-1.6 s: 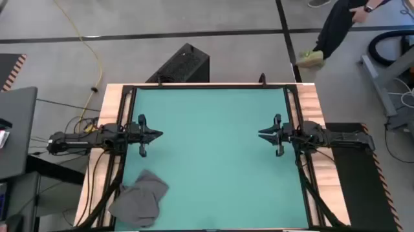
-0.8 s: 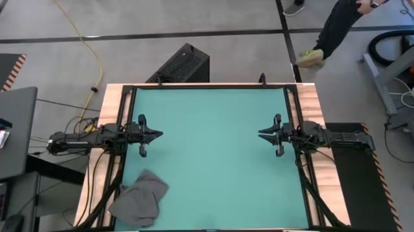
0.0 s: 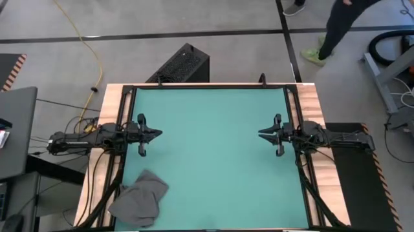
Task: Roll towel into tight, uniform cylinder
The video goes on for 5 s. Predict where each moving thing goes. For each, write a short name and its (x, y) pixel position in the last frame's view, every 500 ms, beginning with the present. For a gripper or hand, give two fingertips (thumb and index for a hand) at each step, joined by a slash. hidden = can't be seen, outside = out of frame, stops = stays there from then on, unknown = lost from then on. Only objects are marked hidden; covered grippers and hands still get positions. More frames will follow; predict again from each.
gray towel: (139, 199) (139, 199) (139, 199) (139, 199) (139, 199) (139, 199) (145, 196) (175, 183) (191, 172) stops
robot's left gripper: (162, 132)/(162, 132) (163, 131)/(163, 131) (162, 130)/(162, 130) (159, 127)/(159, 127) (160, 154)/(160, 154) (146, 182)/(146, 182) (142, 192)/(142, 192) (181, 176)/(181, 176) (205, 156)/(205, 156) (188, 149)/(188, 149) (186, 151)/(186, 151)
robot's right gripper: (258, 136)/(257, 132) (258, 136)/(257, 132) (258, 136)/(257, 132) (270, 124)/(270, 119) (253, 127)/(252, 122) (249, 129)/(249, 124) (249, 129)/(249, 125) (248, 130)/(248, 126) (233, 143)/(234, 138) (213, 154)/(213, 148) (207, 153)/(208, 146)

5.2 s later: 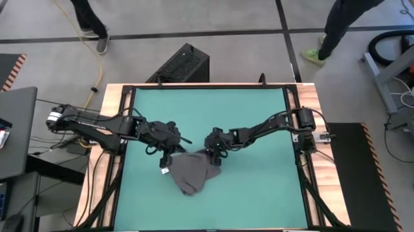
gray towel: (193, 169) (198, 155) (204, 130) (207, 133) stops
robot's left gripper: (186, 150)/(186, 150) (186, 148)/(186, 148) (193, 135)/(193, 136) (200, 121)/(200, 131) (203, 126)/(203, 136) (207, 130)/(206, 140) (207, 132)/(207, 134) (202, 129)/(201, 137) (203, 124)/(204, 137) (206, 122)/(208, 135) (206, 122)/(207, 129)
robot's right gripper: (208, 154)/(208, 147) (208, 140)/(209, 139) (221, 122)/(221, 121) (224, 133)/(224, 132) (221, 133)/(221, 132) (221, 132)/(221, 131) (221, 132)/(221, 131) (221, 131)/(221, 130) (219, 129)/(219, 128) (219, 128)/(219, 127) (219, 132)/(219, 131)

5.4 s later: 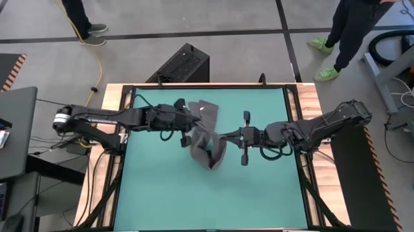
gray towel: (206, 135) (205, 122) (208, 95) (203, 87) (188, 88) (190, 109) (191, 116) (193, 74) (194, 77) (192, 124) (194, 127)
robot's left gripper: (203, 122)/(203, 122) (188, 98)/(188, 98) (173, 64)/(173, 64) (172, 30)/(172, 30) (157, 30)/(157, 30) (161, 62)/(161, 62) (166, 93)/(166, 93) outside (160, 34)/(160, 34) (169, 146)/(169, 146) (177, 95)/(177, 95)
robot's right gripper: (220, 138)/(220, 137) (223, 122)/(223, 121) (246, 85)/(246, 84) (240, 64)/(240, 63) (224, 65)/(224, 64) (219, 87)/(219, 86) (220, 95)/(221, 94) (236, 7)/(236, 6) (219, 58)/(219, 57) (221, 147)/(222, 147) (220, 100)/(221, 99)

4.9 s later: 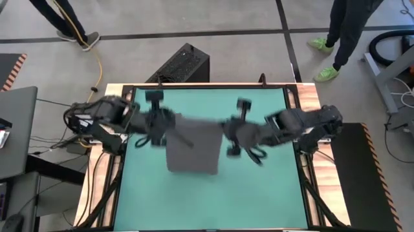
gray towel: (194, 144) (196, 58) (208, 65) (202, 108) (202, 120) (201, 133) stops
robot's left gripper: (175, 117)/(175, 117) outside (177, 35)/(177, 35) (173, 117)/(173, 117) (173, 160)/(173, 160) (173, 186)/(173, 186) (171, 195)/(171, 195) (177, 185)/(177, 185) (176, 167)/(176, 167) (177, 170)/(177, 170) (174, 170)/(174, 170)
robot's right gripper: (218, 122)/(219, 121) outside (232, 51)/(232, 51) (219, 140)/(219, 139) (216, 174)/(216, 174) (218, 197)/(218, 197) (218, 207)/(219, 206) (219, 189)/(219, 188) (217, 178)/(217, 177) (217, 178)/(217, 177) (214, 179)/(215, 178)

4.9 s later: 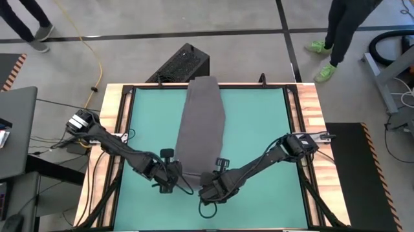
hand on the left: outside outside (338, 7)/(334, 10) (327, 22)/(322, 25) (316, 36)/(310, 40) (330, 46)/(324, 49) (350, 57)/(346, 60) (353, 60)/(347, 63) (354, 59)/(349, 62) stops
hand on the right: outside (379, 0)/(375, 4) (385, 17)/(381, 23) (381, 31)/(379, 37) (378, 44)/(376, 51) (387, 66)/(385, 73) (400, 86)/(397, 92) (406, 92)/(402, 98) (408, 93)/(403, 99) (408, 94)/(404, 100) (403, 86)/(399, 95)
robot's left gripper: (176, 170)/(176, 170) (176, 171)/(176, 171) (177, 170)/(177, 170) (177, 169)/(176, 173) (176, 166)/(174, 176) (172, 171)/(167, 181) (169, 177)/(165, 184) (168, 181)/(163, 188) (170, 176)/(167, 181) (172, 180)/(170, 185) (173, 175)/(173, 180)
robot's right gripper: (216, 178)/(216, 177) (216, 177)/(216, 176) (216, 177)/(216, 176) (216, 179)/(217, 175) (216, 179)/(216, 173) (218, 194)/(216, 187) (222, 196)/(217, 190) (221, 192)/(218, 186) (224, 189)/(221, 185) (216, 188)/(213, 184) (219, 186)/(215, 176)

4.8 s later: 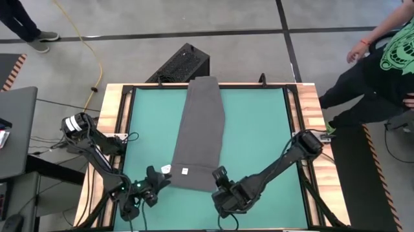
hand on the left: (354, 60)/(349, 63) (358, 58)/(353, 61) (360, 57)/(354, 59) (357, 55)/(348, 57) (358, 55)/(349, 57) (357, 55)/(348, 57) (357, 56)/(348, 58) (358, 56)/(348, 58) (352, 51)/(341, 53) (352, 45)/(340, 49) outside
hand on the right: (408, 94)/(403, 101) (396, 74)/(393, 86) (389, 57)/(386, 74) (394, 60)/(394, 76) (393, 65)/(405, 76) (404, 70)/(412, 75) (402, 72)/(412, 76) (403, 73)/(410, 79) outside outside outside
robot's right gripper: (219, 189)/(216, 182) (219, 188)/(213, 180) (217, 192)/(211, 184) (216, 193)/(211, 185) (216, 192)/(211, 184) (213, 188)/(210, 182) stops

